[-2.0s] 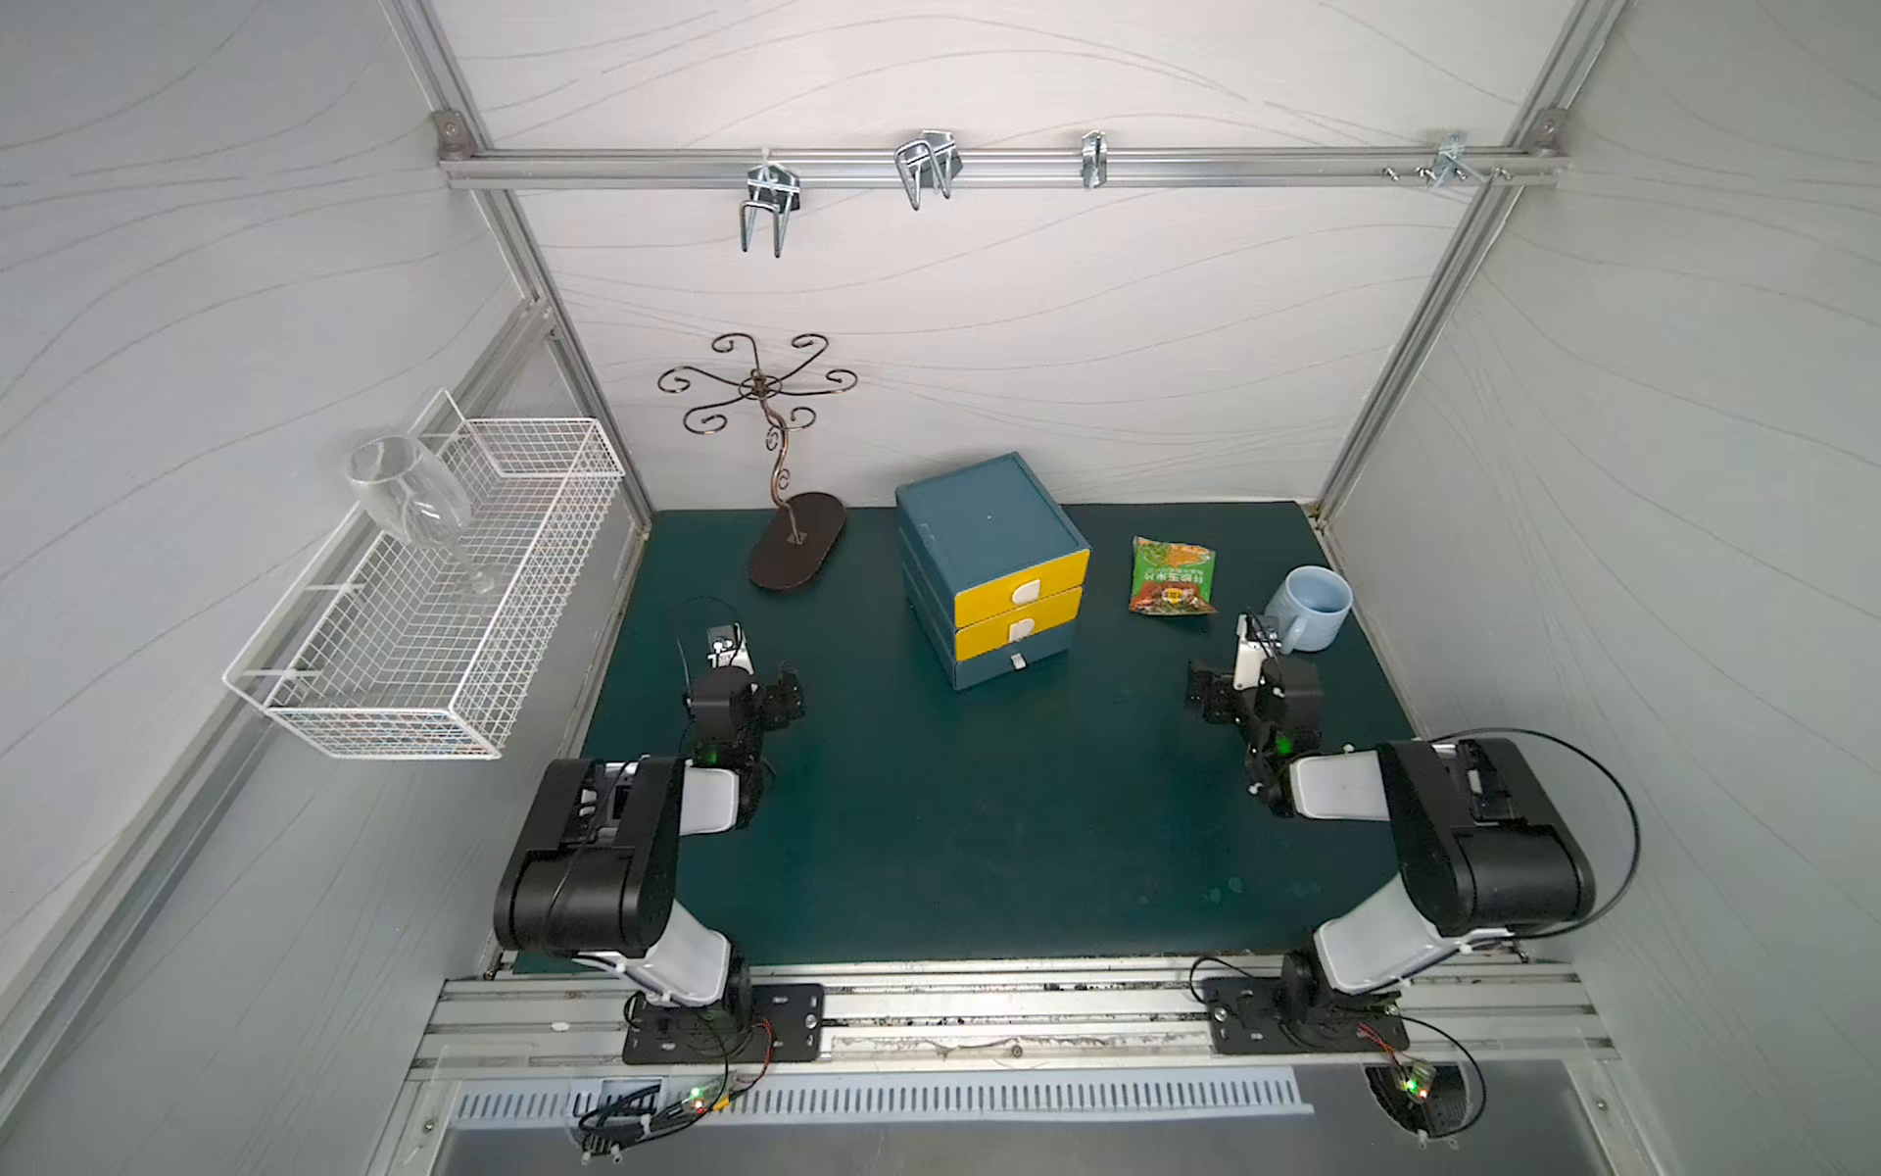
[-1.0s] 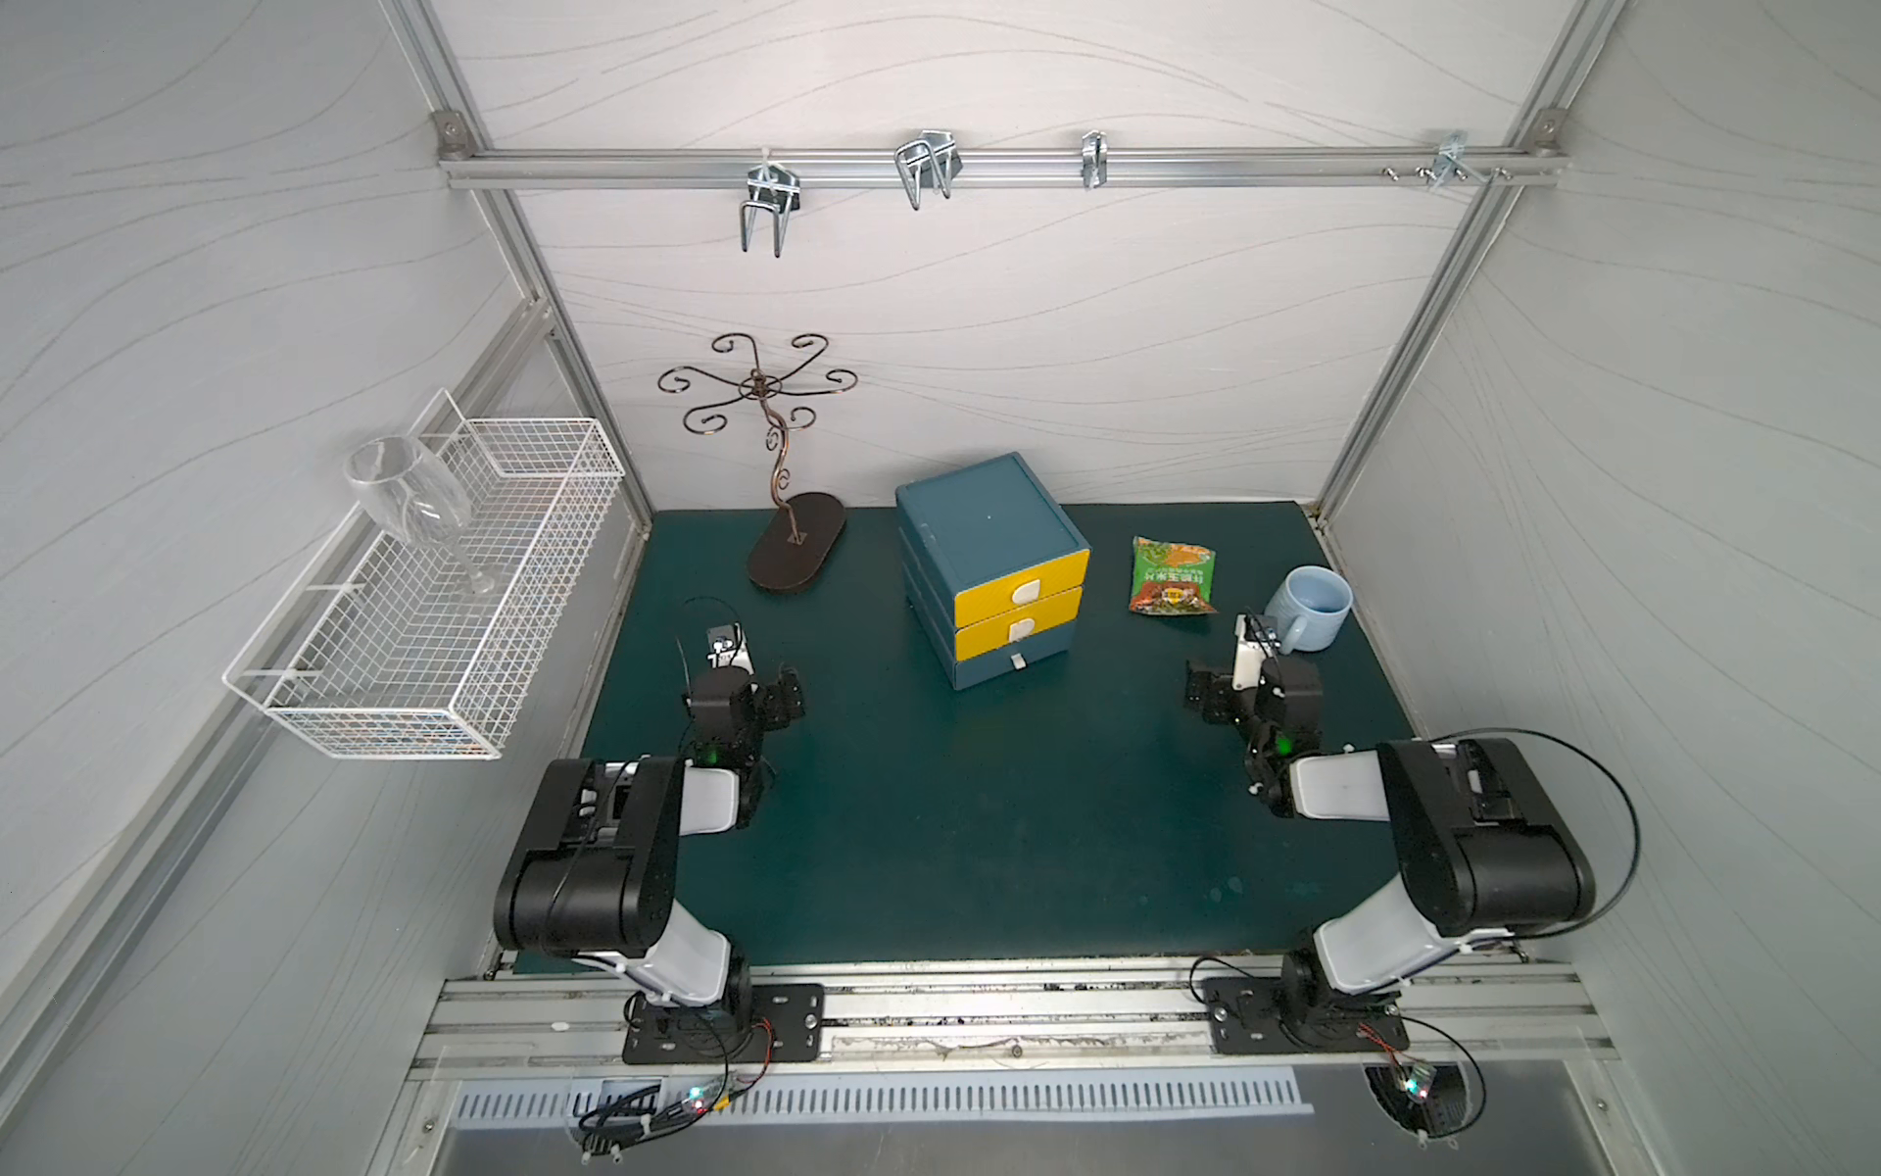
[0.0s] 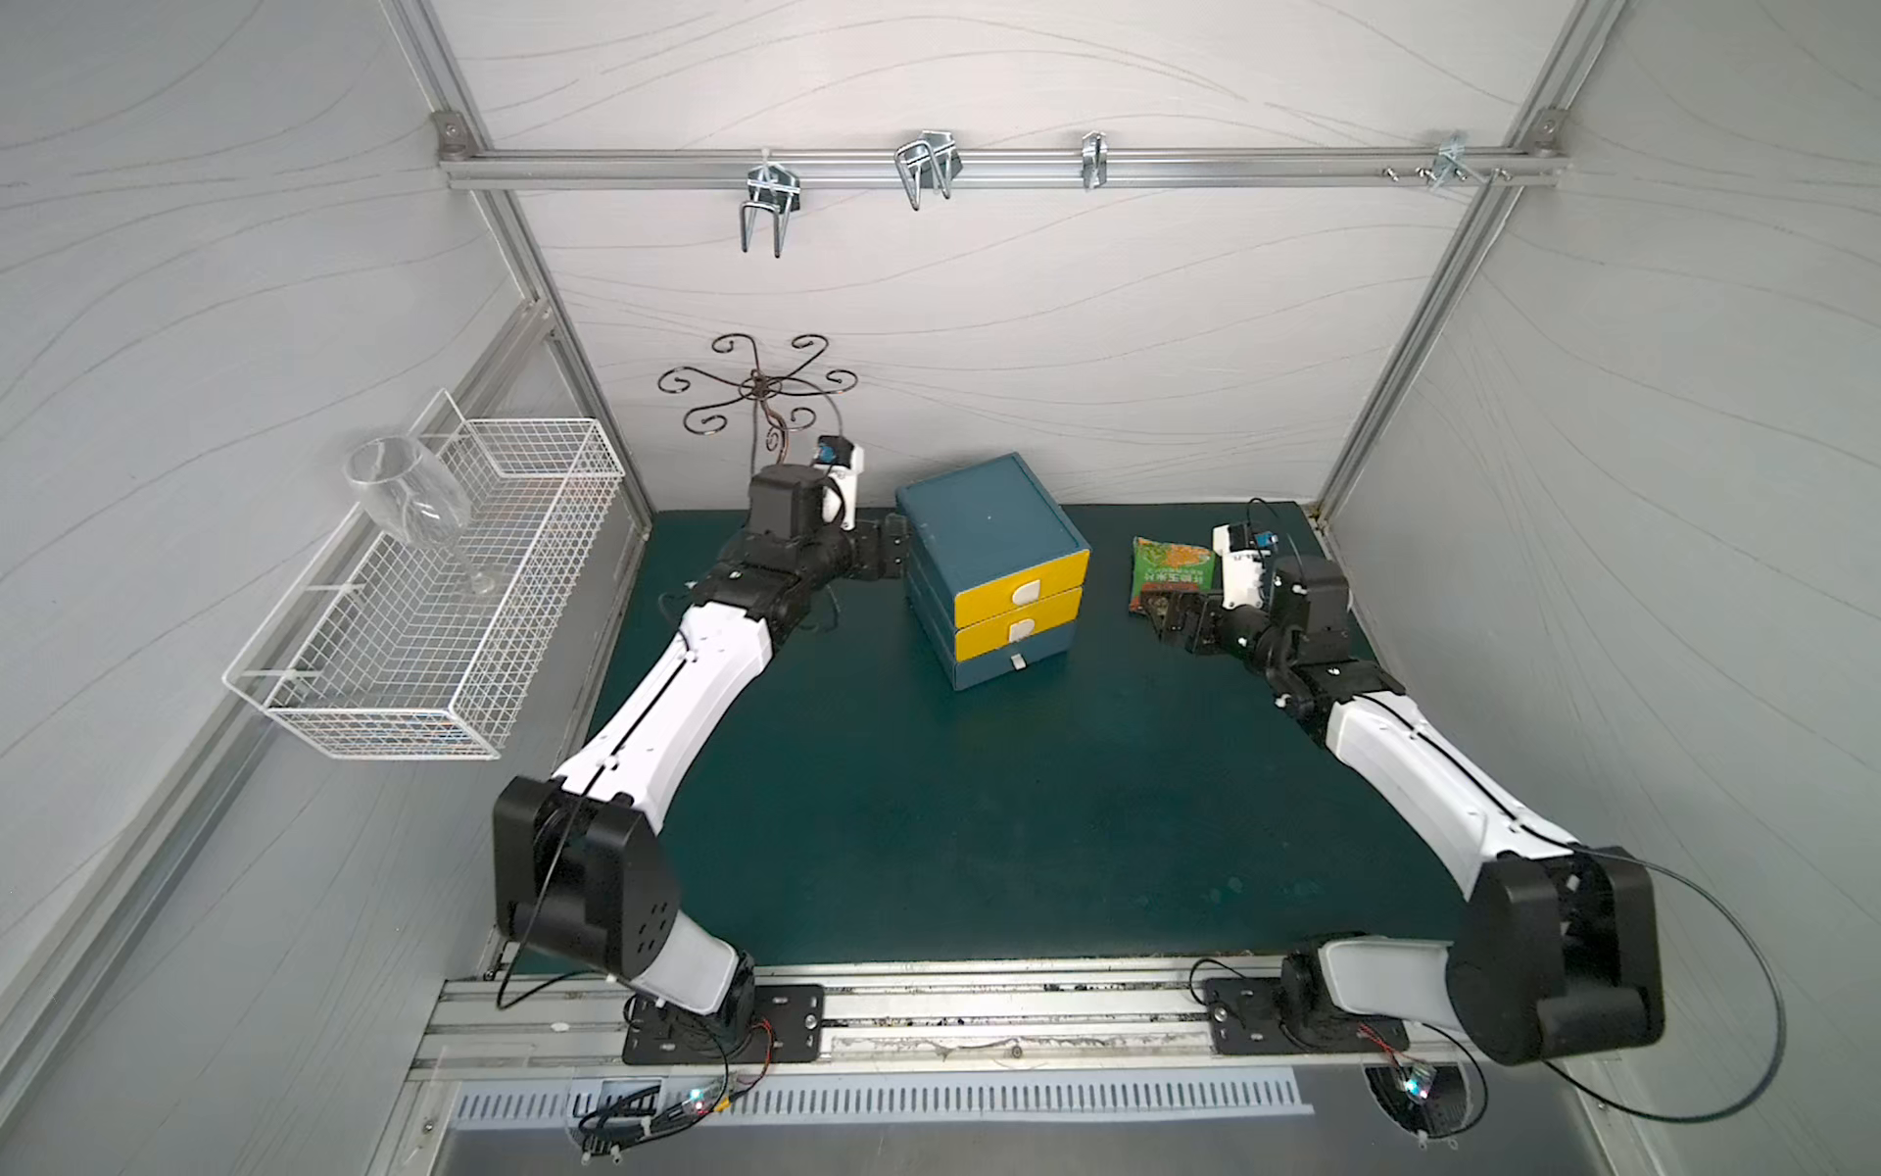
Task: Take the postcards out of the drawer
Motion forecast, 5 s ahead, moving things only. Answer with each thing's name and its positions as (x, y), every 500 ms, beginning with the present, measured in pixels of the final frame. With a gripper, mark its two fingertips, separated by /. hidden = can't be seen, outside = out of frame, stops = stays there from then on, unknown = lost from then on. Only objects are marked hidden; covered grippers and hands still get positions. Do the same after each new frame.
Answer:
left gripper: (905, 523)/(905, 570) (982, 485)/(970, 529) (993, 500)/(982, 541) (1001, 510)/(991, 553) (1007, 514)/(998, 558) stops
right gripper: (1152, 603)/(1155, 635) (1114, 629)/(1129, 664) (1099, 617)/(1126, 653) (1070, 600)/(1113, 640) (1047, 592)/(1092, 645) (1039, 584)/(1064, 637) (1030, 577)/(1037, 621) (1025, 580)/(1028, 610) (1020, 585)/(1023, 600) (1032, 600)/(1032, 612) (1052, 629)/(1052, 644)

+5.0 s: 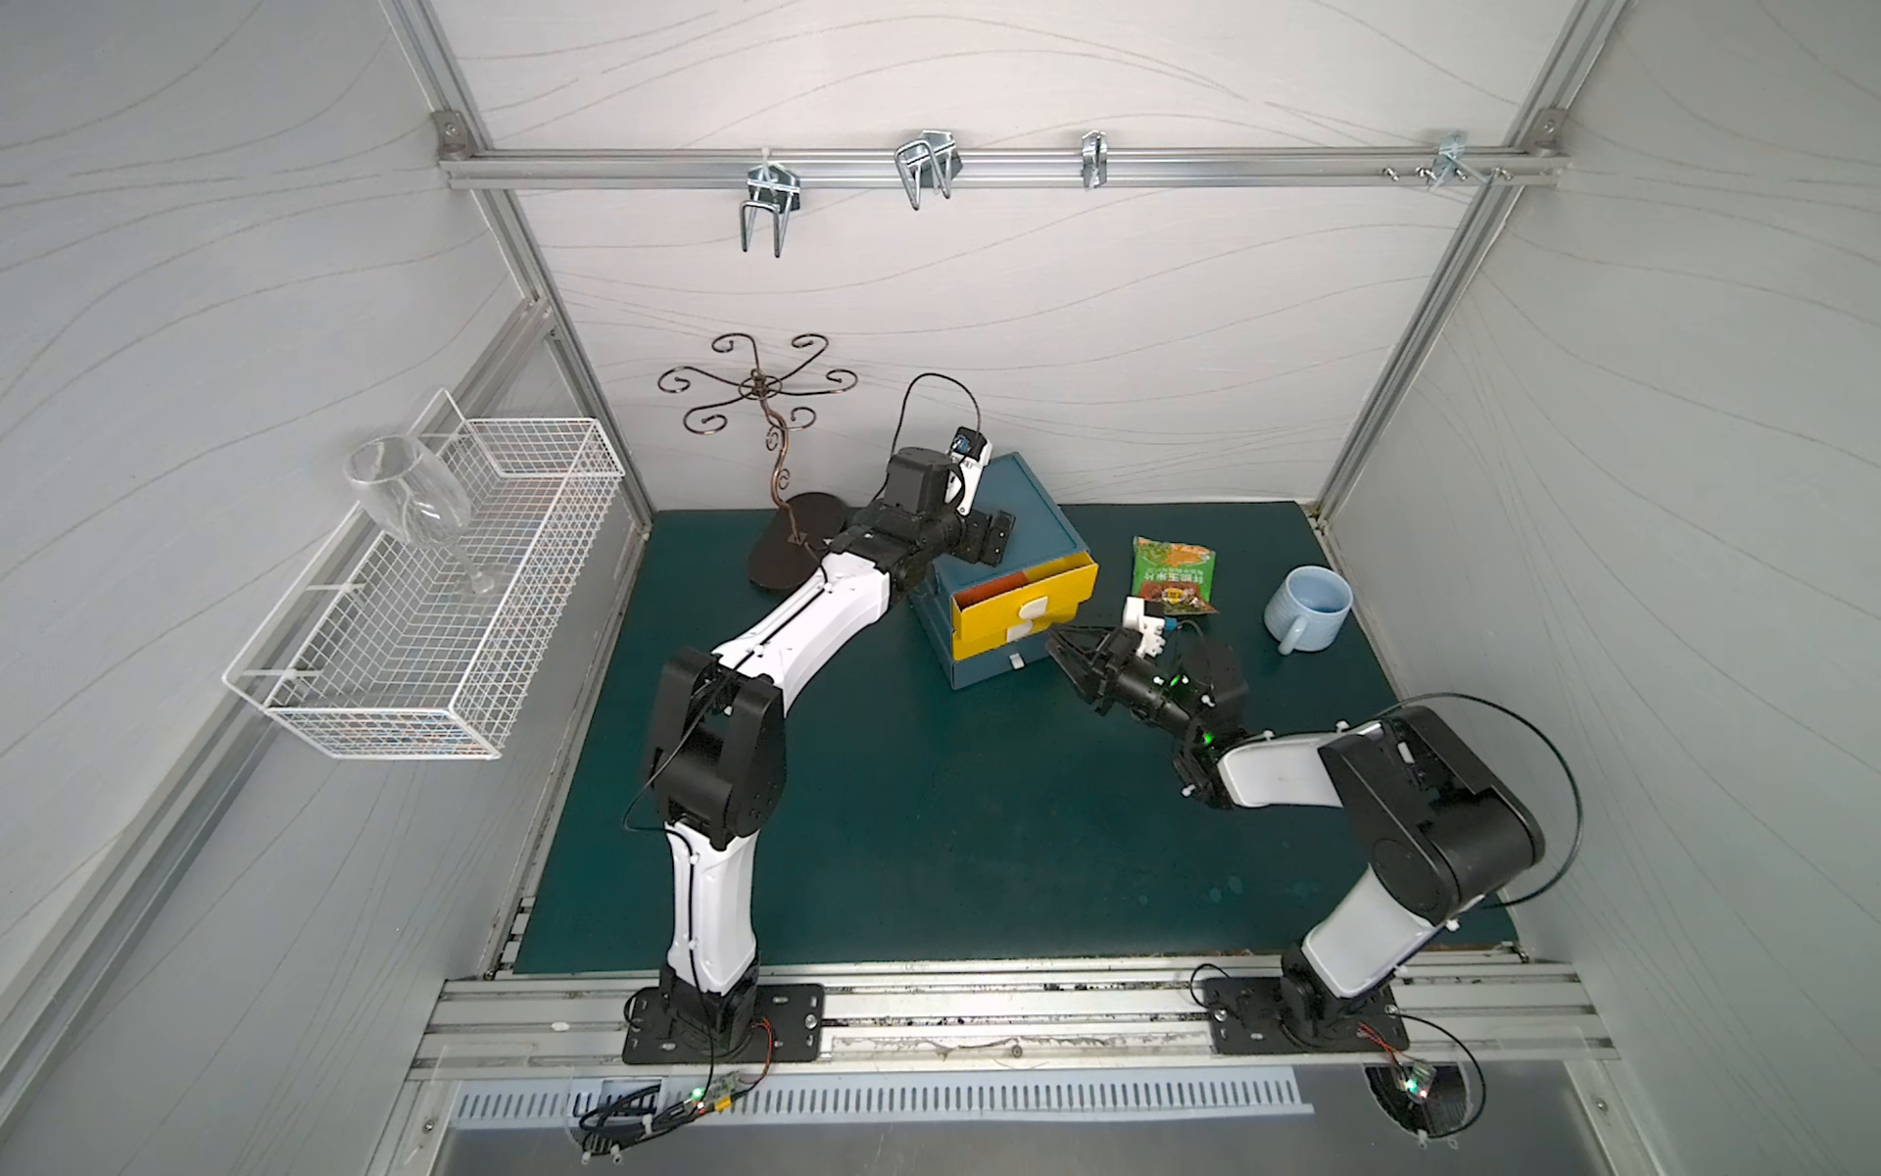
right gripper: (1052, 629)/(1052, 644) (1043, 603)/(1043, 638) (1032, 601)/(1029, 635) (1031, 594)/(1029, 620) (1030, 596)/(1030, 610) (1035, 606)/(1035, 618) (1041, 613)/(1041, 630) (1042, 607)/(1042, 636) (1034, 598)/(1034, 628) stops

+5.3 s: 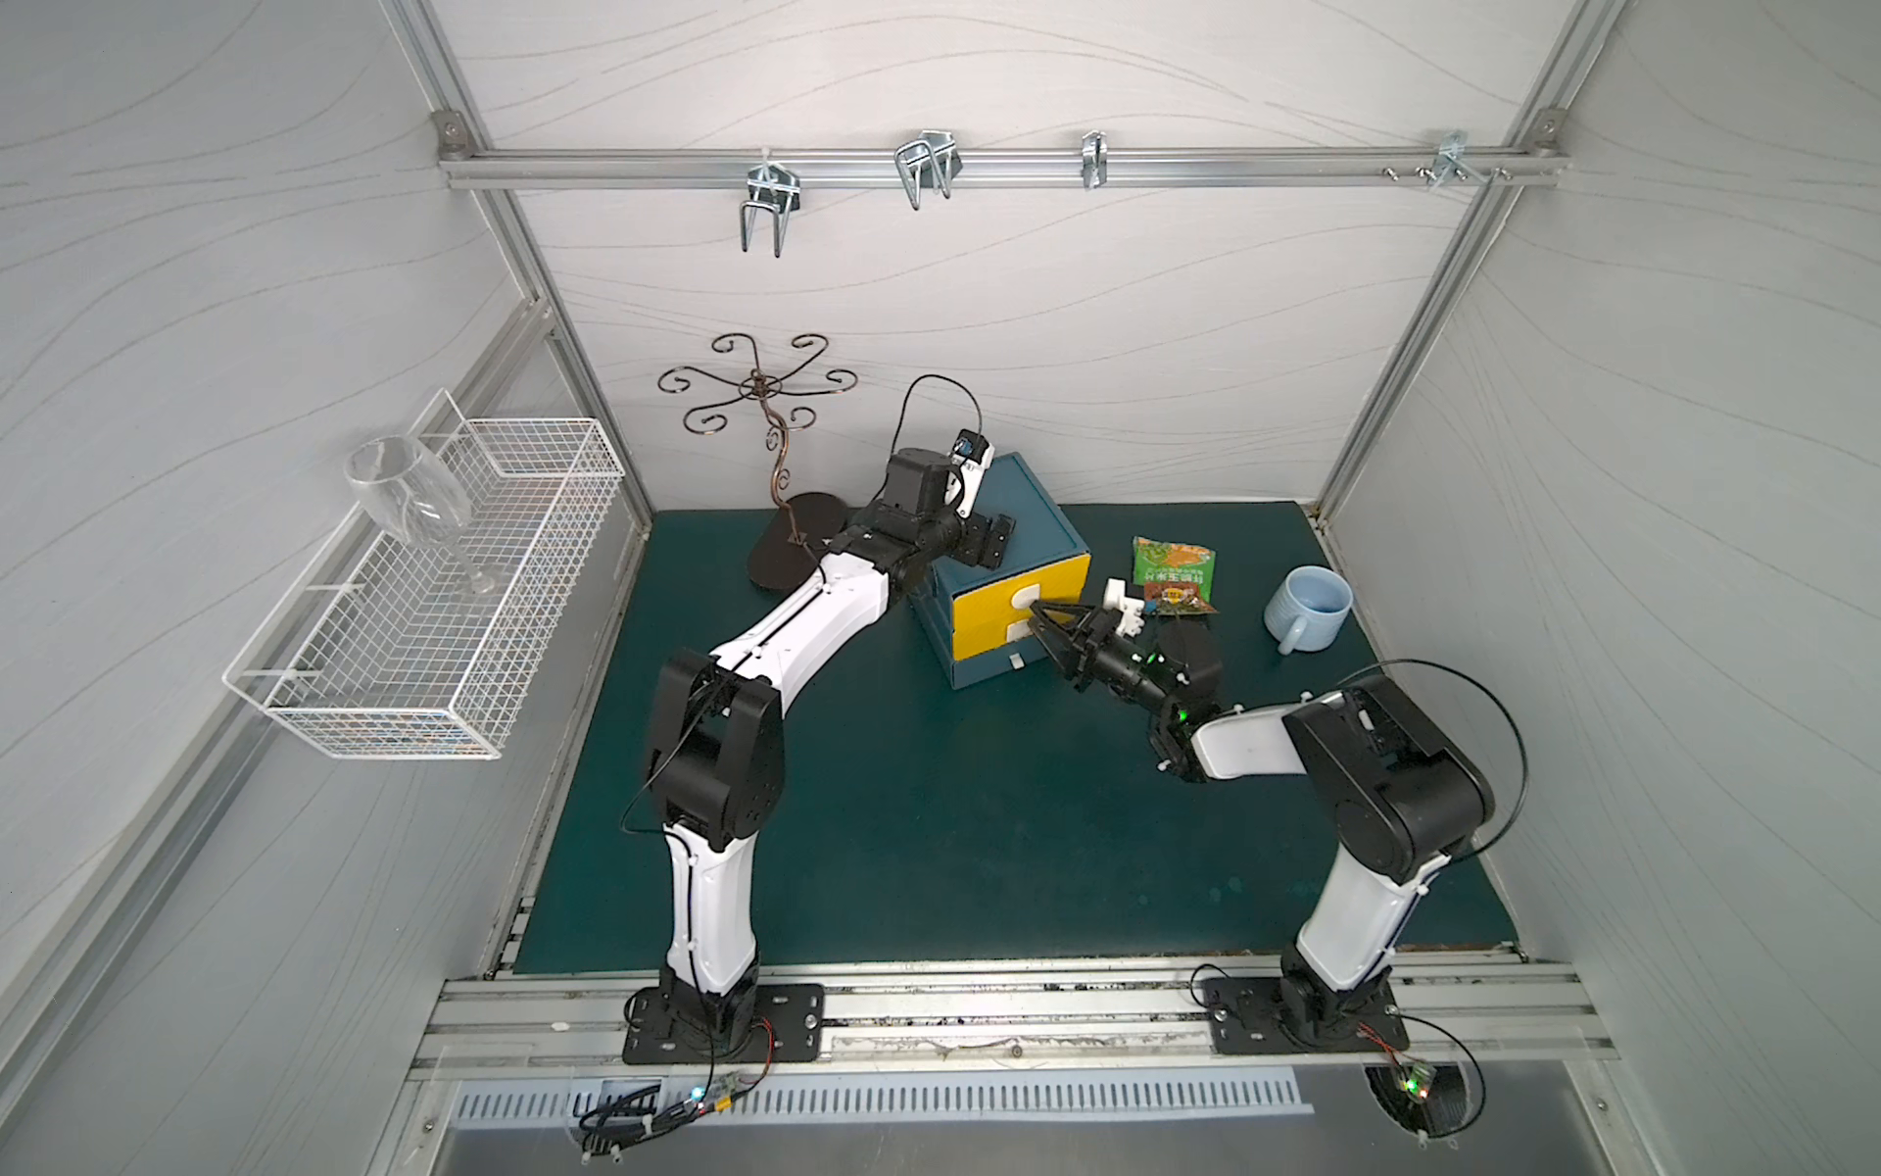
yellow drawer: (999, 556) (999, 556) (999, 556) (999, 556) (997, 554) (1004, 566) (1024, 595) (1043, 622) stops
orange postcards: hidden hidden hidden hidden hidden (985, 579) (998, 601) (1014, 630) stops
right gripper: (1032, 603)/(1032, 617) (1034, 588)/(1030, 615) (1029, 579)/(1025, 611) (1024, 578)/(1023, 605) (1021, 583)/(1023, 599) (1029, 596)/(1030, 606) (1050, 629)/(1050, 638) (1072, 661)/(1072, 670) (1083, 674)/(1080, 686) (1096, 670)/(1105, 709) (1085, 541)/(1105, 576)

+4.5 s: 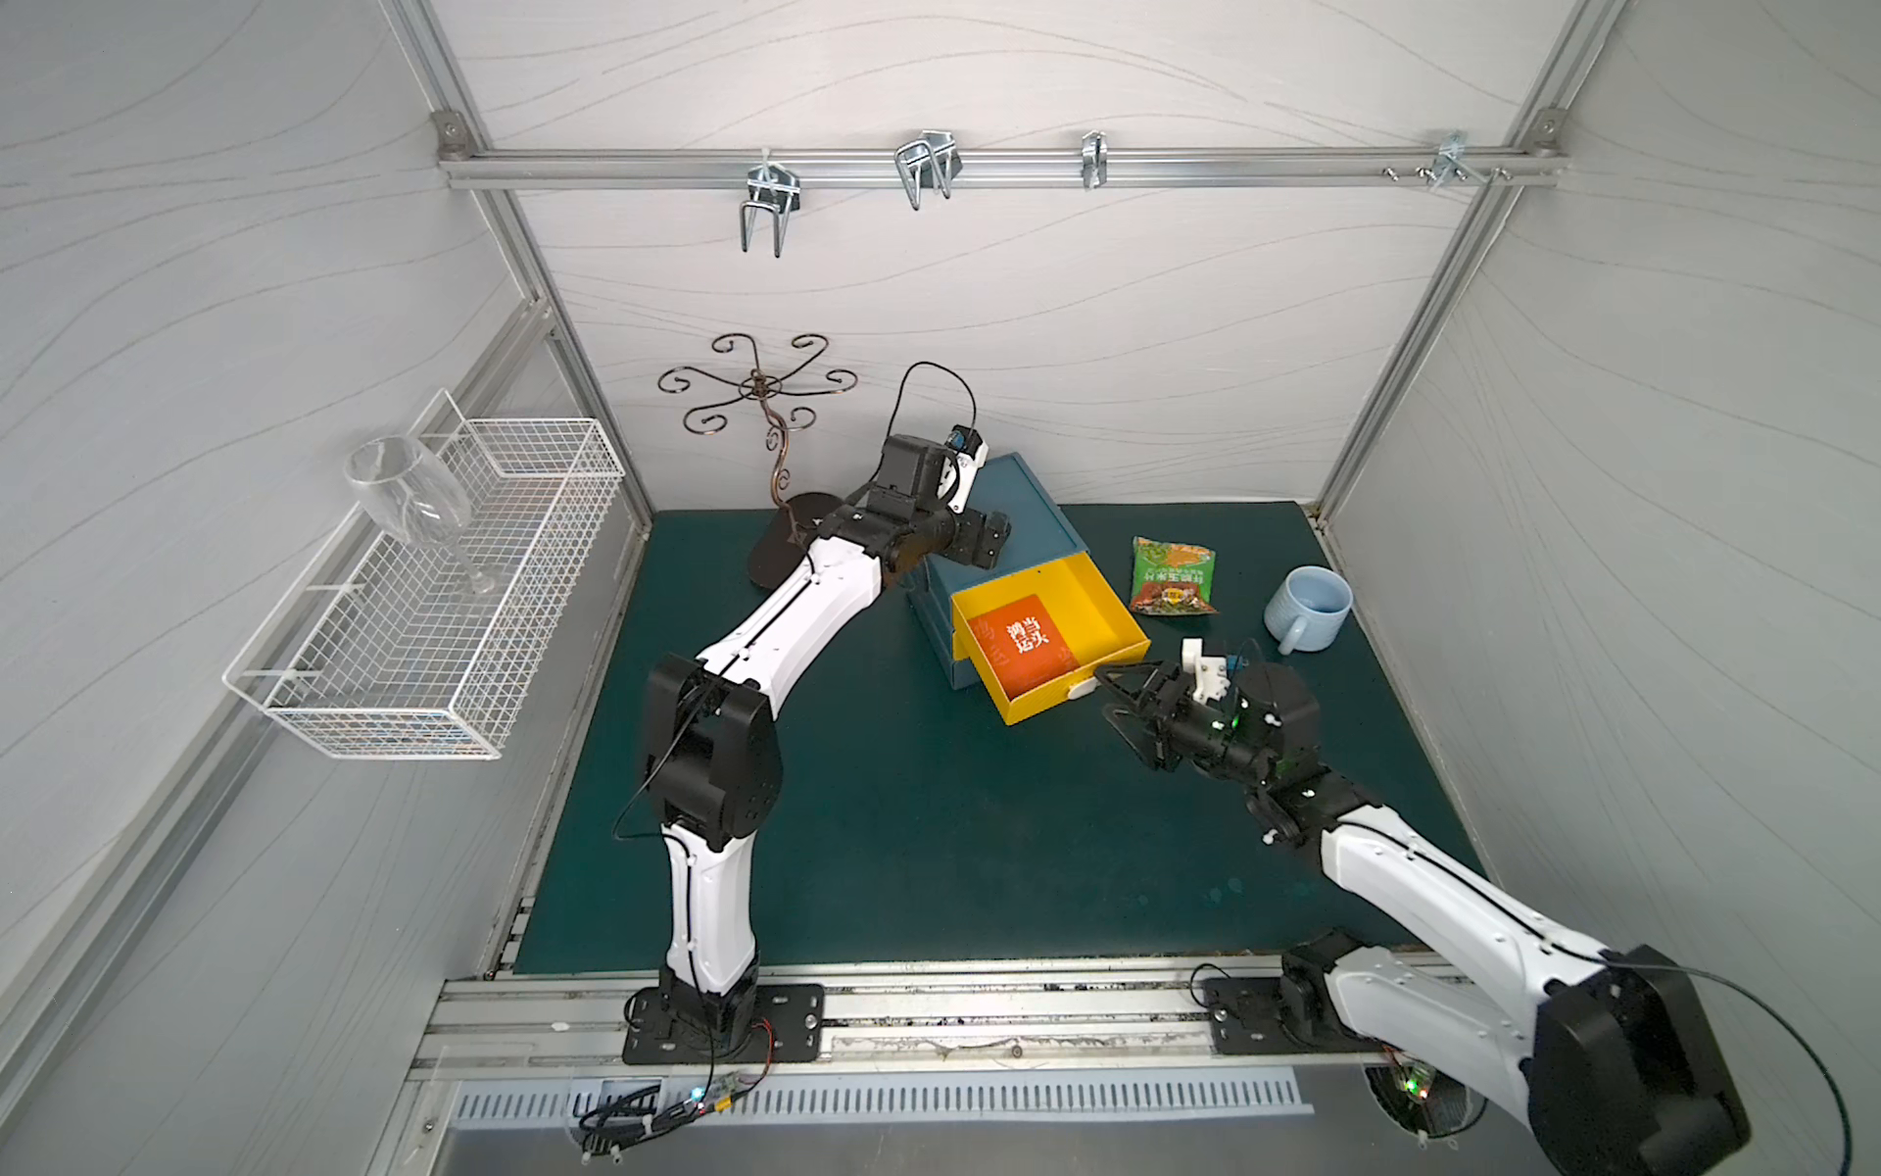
left gripper: (1008, 520)/(996, 564) (982, 535)/(973, 579) (991, 650)/(985, 676) (1003, 650)/(994, 676) (1011, 654)/(1000, 676) (1014, 656)/(1002, 676) (1014, 656)/(1002, 676) (1015, 658)/(1004, 678) (1016, 662)/(1006, 680) (1013, 657)/(1005, 676) (1004, 640)/(997, 661)
right gripper: (1096, 670)/(1105, 709) (1085, 541)/(1105, 576) (1002, 606)/(1017, 626) (1002, 615)/(1022, 641) (998, 613)/(1019, 640) (1000, 613)/(1017, 638) stops

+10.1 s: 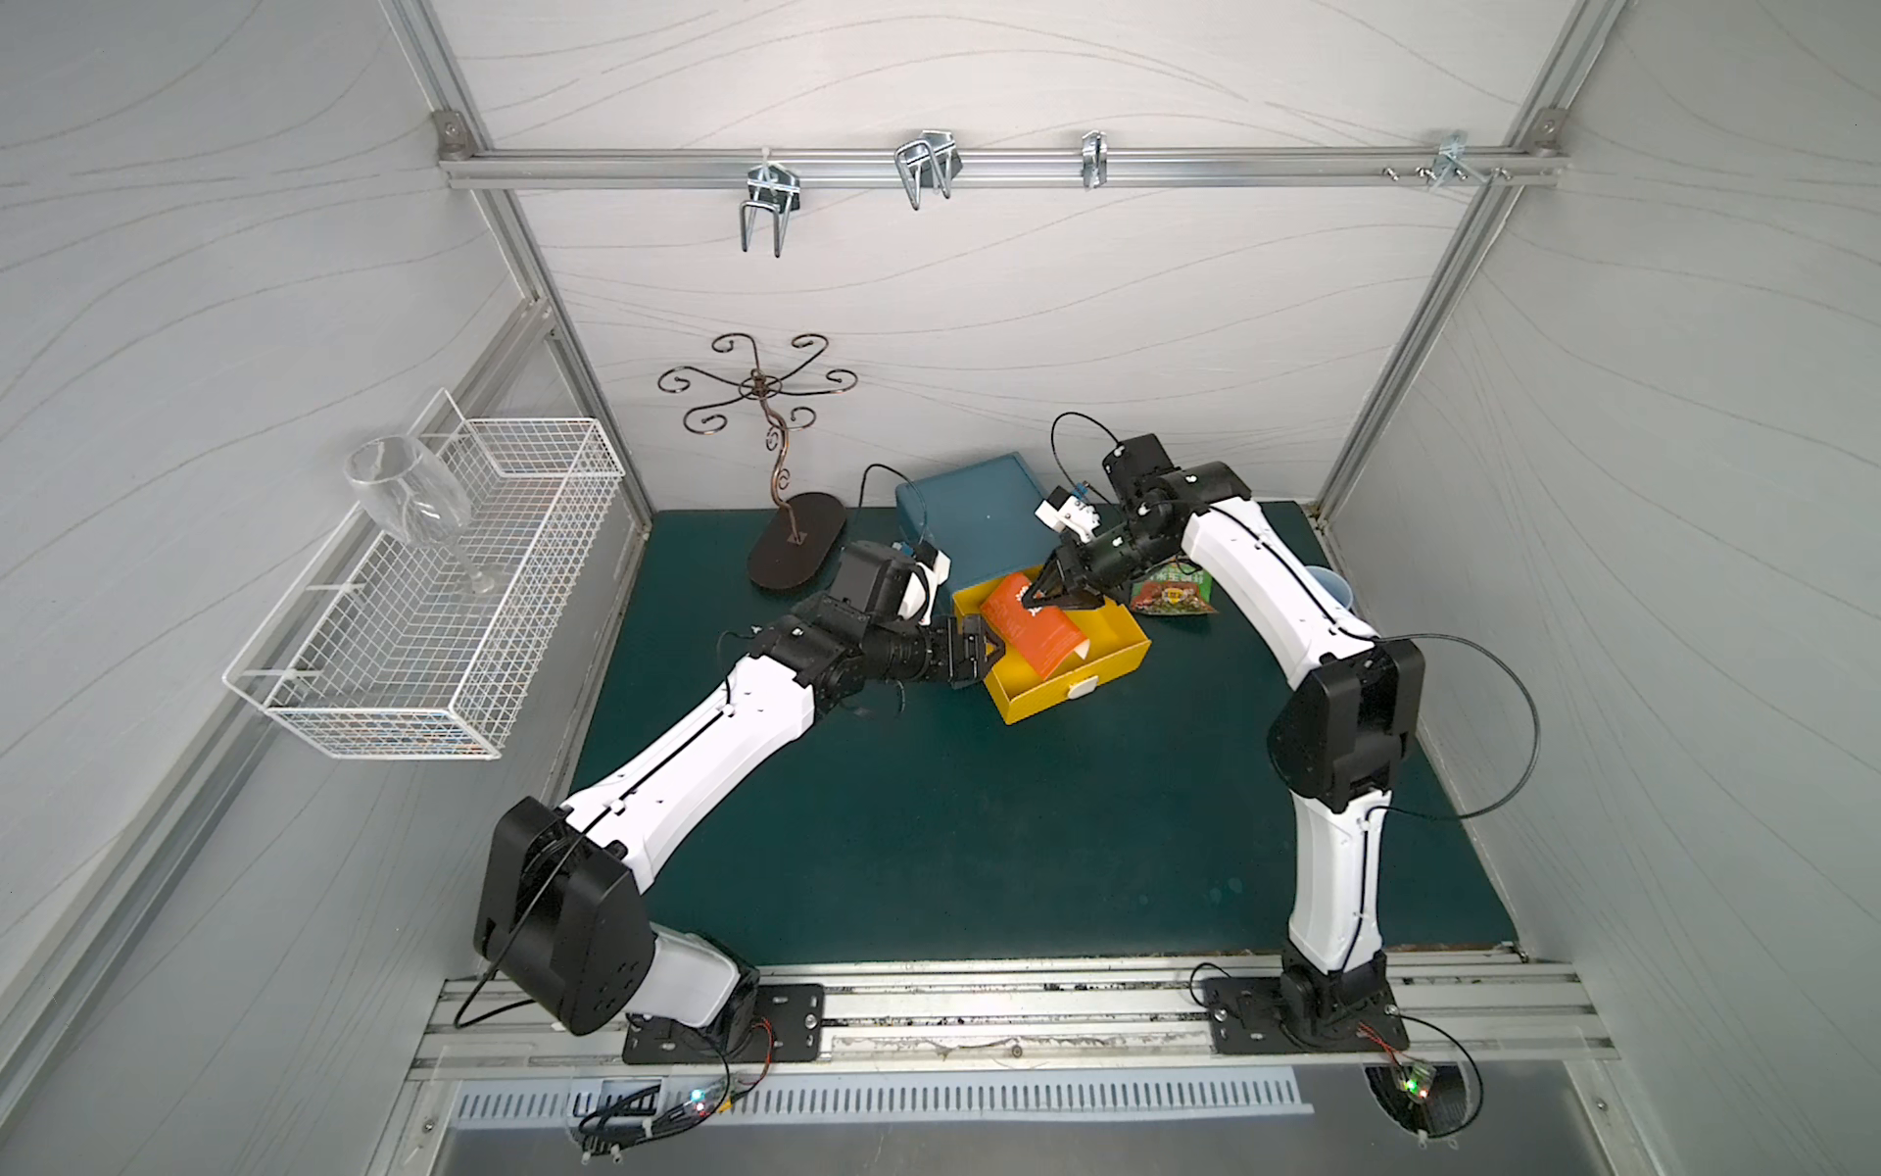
orange postcards: (1035, 626) (1035, 638) (1053, 614) (1058, 598) (1057, 592) (1046, 590) (1034, 579) (1055, 579) (1065, 573) (1058, 575) (1034, 591)
left gripper: (1002, 647)/(996, 661) (1002, 641)/(996, 656) (1022, 615)/(1018, 634) (1049, 596)/(1044, 612) (1062, 586)/(1058, 596) (1049, 580)/(1048, 587) (1036, 570)/(1036, 576) (1051, 570)/(1051, 576) (1055, 566)/(1055, 572) (1044, 569)/(1044, 575) (1021, 588)/(1021, 596)
right gripper: (1023, 600)/(1026, 606) (1020, 614)/(1023, 620) (1042, 586)/(1045, 592) (1049, 570)/(1052, 576) (1050, 564)/(1052, 572) (1080, 546)/(1088, 565) (1113, 533)/(1126, 564) (1107, 560)/(1110, 585) (1092, 565)/(1094, 578) (1070, 564)/(1073, 571) (1042, 579)/(1045, 585)

